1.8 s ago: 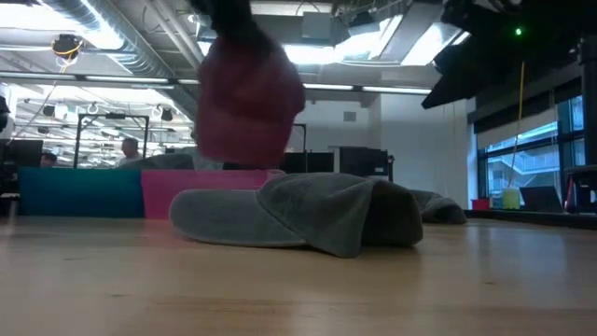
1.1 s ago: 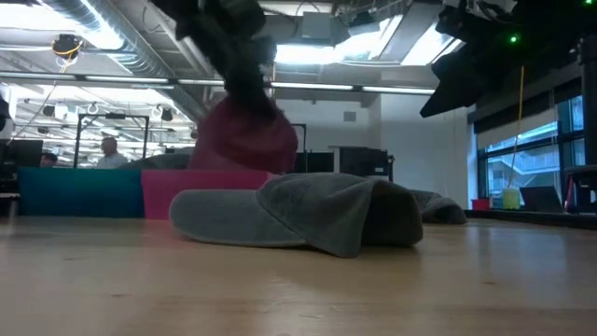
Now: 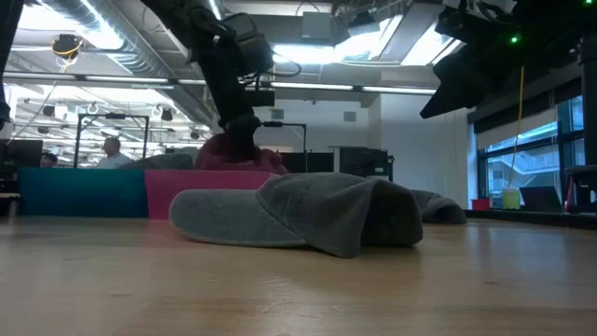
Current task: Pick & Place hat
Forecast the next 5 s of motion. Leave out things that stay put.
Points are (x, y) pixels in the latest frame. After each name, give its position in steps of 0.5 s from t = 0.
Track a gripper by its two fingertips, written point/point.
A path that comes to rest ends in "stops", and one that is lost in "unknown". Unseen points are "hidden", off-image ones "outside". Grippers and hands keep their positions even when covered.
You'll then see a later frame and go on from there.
gray cap: (300, 215) (300, 215) (300, 215) (300, 215) (300, 215) (300, 215) (296, 214) (293, 207) (288, 183) (238, 118) (178, 99)
robot's left gripper: (250, 156)/(253, 159) (256, 134)/(259, 135) (287, 86)/(286, 74) (336, 67)/(327, 49) (373, 127)/(364, 120) (390, 134)/(384, 131) (381, 230)/(374, 235) (365, 251)/(362, 253) (364, 135)/(364, 134) (284, 42)/(284, 42) (194, 48)/(194, 48)
robot's right gripper: (422, 114)/(432, 108) (423, 126)/(431, 121) (414, 130)/(422, 129) (433, 138)/(432, 143) (454, 144)/(450, 149) (457, 146)/(453, 151) (458, 147)/(453, 151) (458, 147)/(453, 151) (456, 147)/(451, 150) (425, 132)/(420, 131) (419, 146)/(416, 144)

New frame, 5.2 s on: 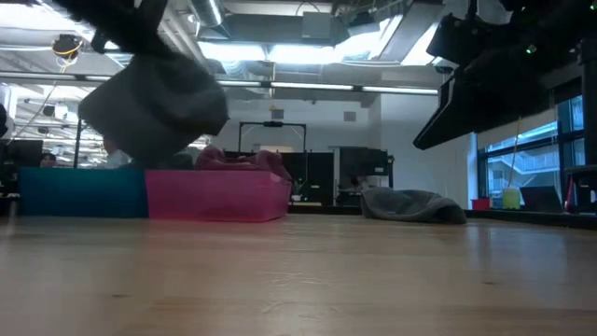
gray cap: (154, 105) (138, 138) (137, 150) (138, 154) stops
gray cap: (411, 205) (411, 205) (411, 205) (411, 205) (411, 205) (411, 205) (411, 205) (411, 205) (406, 206) (404, 206) (395, 201)
robot's left gripper: (176, 57)/(176, 57) (152, 103)/(152, 103) (131, 114)/(135, 115) (127, 126)/(142, 129) (155, 107)/(173, 106) (208, 81)/(216, 67) (221, 91)/(228, 78) stops
robot's right gripper: (419, 146)/(416, 144) (419, 146)/(416, 144) (419, 146)/(416, 144) (414, 144)/(413, 142) (400, 148)/(407, 146) (417, 174)/(425, 171) (387, 153)/(391, 153) (387, 195)/(381, 191) (381, 199)/(375, 193) (381, 203)/(375, 197) (371, 199)/(371, 199)

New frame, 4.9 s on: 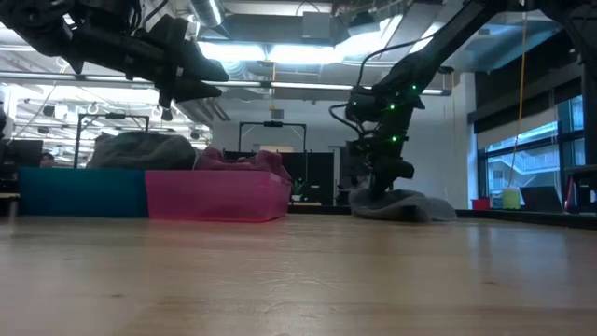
gray cap: (400, 205) (359, 170) (339, 101) (330, 101) (325, 101) (330, 105) (320, 96) (306, 97) (298, 101) (268, 105) (193, 88)
robot's left gripper: (223, 93)/(229, 80) (223, 94)/(230, 78) (253, 63)/(256, 43) (284, 54)/(290, 35) (289, 50)/(296, 33) (275, 60)/(287, 47) (275, 66)/(287, 52) (276, 61)/(287, 49) (281, 55)/(283, 53) (270, 52)/(271, 51) (225, 25)/(226, 24)
robot's right gripper: (374, 199)/(373, 199) (346, 135)/(346, 135) (341, 62)/(341, 62) (321, 53)/(321, 53) (326, 60)/(327, 60) (330, 63)/(330, 64) (323, 54)/(323, 54) (311, 53)/(311, 53) (309, 52)/(309, 52) (323, 61)/(323, 62) (376, 88)/(378, 89)

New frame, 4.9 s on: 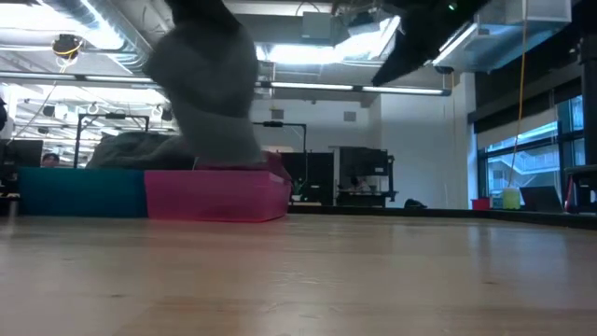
gray cap: (207, 91) (137, 79) (139, 106) (136, 126) (134, 141) (136, 146) stops
robot's left gripper: (239, 30)/(239, 29) (176, 25)/(176, 25) (169, 57)/(167, 58) (150, 87)/(148, 87) (150, 115)/(147, 117) (174, 129)/(169, 136) (166, 114)/(163, 128) (198, 63)/(206, 54) (188, 51)/(183, 37) (169, 27)/(155, 9) (166, 29)/(149, 6)
robot's right gripper: (372, 83)/(373, 84) (381, 110)/(384, 113) (383, 122)/(387, 125) (384, 124)/(387, 126) (384, 124)/(387, 126) (386, 127)/(389, 129) (387, 128)/(390, 130) (398, 117)/(396, 123) (445, 81)/(434, 94) (463, 79)/(450, 93) (469, 70)/(456, 84)

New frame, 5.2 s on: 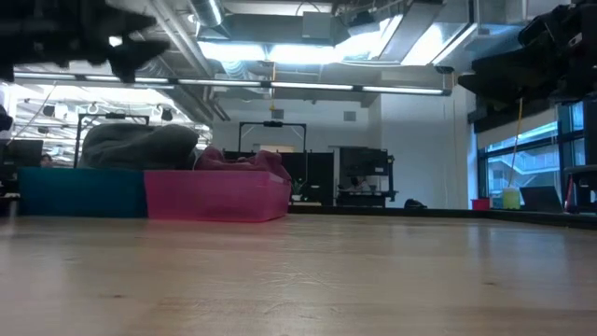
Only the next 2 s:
robot's left gripper: (171, 42)/(157, 20) (174, 81)/(165, 63) (173, 89)/(167, 74) stops
robot's right gripper: (471, 69)/(459, 82) (474, 74)/(463, 87) (472, 86)/(462, 98) stops

